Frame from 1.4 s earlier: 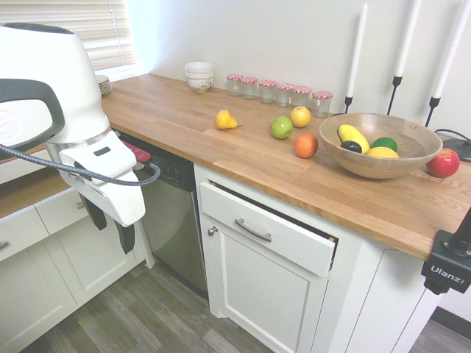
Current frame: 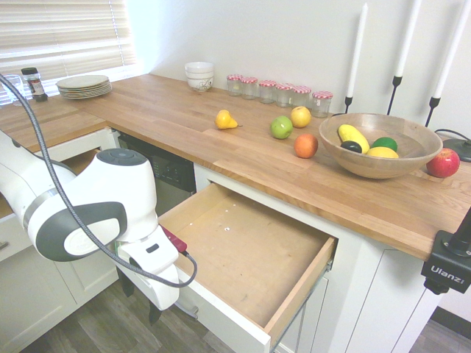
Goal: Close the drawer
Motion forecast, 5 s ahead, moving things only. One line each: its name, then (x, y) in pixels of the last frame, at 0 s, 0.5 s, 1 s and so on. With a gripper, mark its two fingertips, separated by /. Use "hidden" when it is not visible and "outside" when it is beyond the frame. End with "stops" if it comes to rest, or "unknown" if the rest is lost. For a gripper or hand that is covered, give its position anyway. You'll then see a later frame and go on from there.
white wooden drawer with metal handle: (238, 263) (238, 263) (238, 263) (238, 263) (238, 263) (241, 261) (243, 258) (247, 254) (253, 247) (259, 240) (262, 234)
gripper: (154, 314)/(133, 291) (163, 341)/(141, 317) (175, 332)/(150, 312) (175, 333)/(154, 317) (172, 330)/(161, 322) (169, 327)/(167, 325) (177, 314)/(177, 314) (200, 295)/(200, 295) (219, 278)/(219, 278) (237, 265)/(237, 265) (244, 254)/(244, 254)

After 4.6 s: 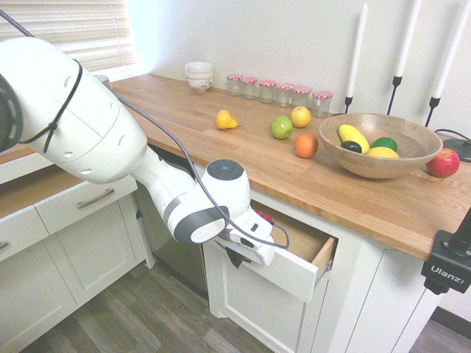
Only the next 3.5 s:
white wooden drawer with metal handle: (260, 239) (263, 233) (265, 229) stops
gripper: (239, 262)/(239, 262) (246, 252)/(246, 252) (253, 244)/(253, 244) (256, 242)/(256, 242) (251, 245)/(251, 245) (234, 268)/(234, 268) (197, 291)/(197, 291) (191, 294)/(191, 294)

